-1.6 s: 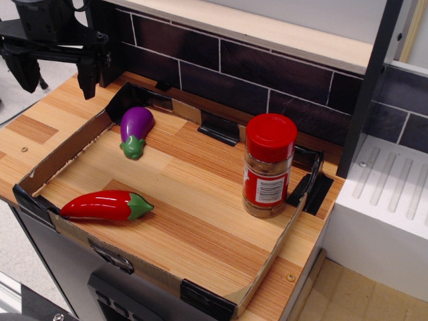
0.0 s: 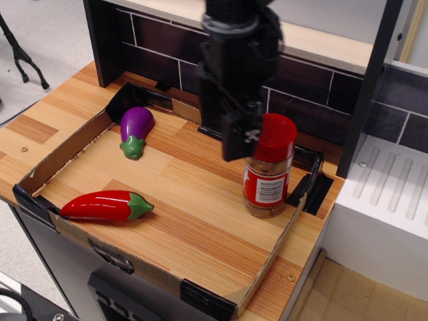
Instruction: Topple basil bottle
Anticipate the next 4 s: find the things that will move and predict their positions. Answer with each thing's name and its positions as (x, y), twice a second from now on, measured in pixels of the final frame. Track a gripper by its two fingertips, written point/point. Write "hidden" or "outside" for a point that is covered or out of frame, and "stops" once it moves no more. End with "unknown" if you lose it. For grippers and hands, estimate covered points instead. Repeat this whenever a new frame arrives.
basil bottle with red cap: (268, 166) (268, 165) (268, 160) (269, 159) (273, 157) (271, 157) (265, 160) (242, 193) (235, 201)
black robot gripper: (208, 128)/(229, 160) (231, 133)/(253, 170) (247, 131)/(272, 167) (253, 126)/(279, 162) (257, 126)/(282, 160) (248, 134)/(273, 168) (230, 148)/(255, 181) (191, 209)/(229, 242) (181, 223)/(229, 254)

